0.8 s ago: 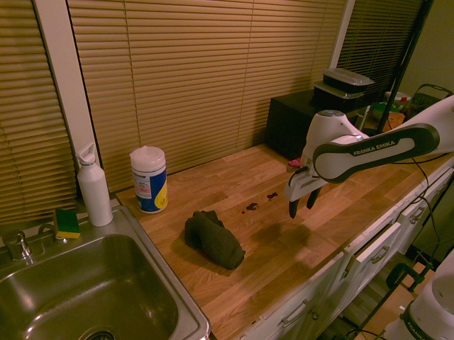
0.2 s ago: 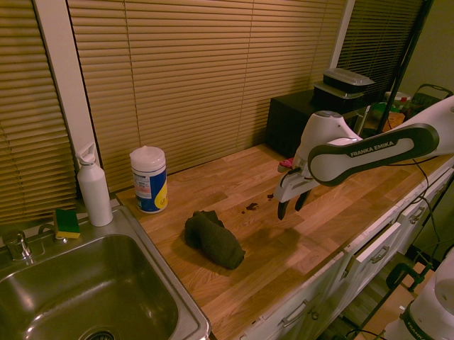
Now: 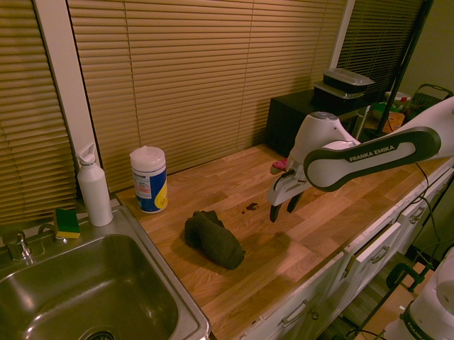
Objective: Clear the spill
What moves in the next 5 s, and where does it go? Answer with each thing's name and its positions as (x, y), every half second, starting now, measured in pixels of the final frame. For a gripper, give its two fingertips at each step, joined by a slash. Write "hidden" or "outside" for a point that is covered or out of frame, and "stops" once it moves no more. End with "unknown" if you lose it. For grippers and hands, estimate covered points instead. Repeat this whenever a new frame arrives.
dark green rolled towel: (214, 239) (214, 239) (214, 239) (214, 239) (214, 239) (214, 239) (215, 237) (224, 227) (239, 212) (259, 203) (277, 197)
gripper: (292, 209)/(276, 218) (268, 210)/(251, 221) (240, 214)/(222, 227) (221, 217)/(202, 231) (214, 219)/(194, 233) (214, 219)/(196, 231) (213, 219)/(201, 226) (218, 210)/(215, 211) (238, 195)/(235, 197) (258, 189)/(255, 190) (284, 182)/(281, 182)

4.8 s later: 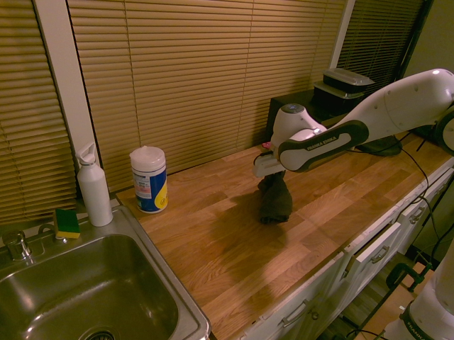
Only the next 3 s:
dark green rolled towel: (275, 198) (280, 196) (282, 196) (260, 210) (242, 220) (226, 231) (214, 239)
gripper: (275, 184)/(272, 185) (293, 179)/(291, 180) (278, 184)/(276, 185) (256, 196)/(253, 197) (234, 207)/(231, 208) (213, 218)/(211, 220) (200, 227)/(197, 229)

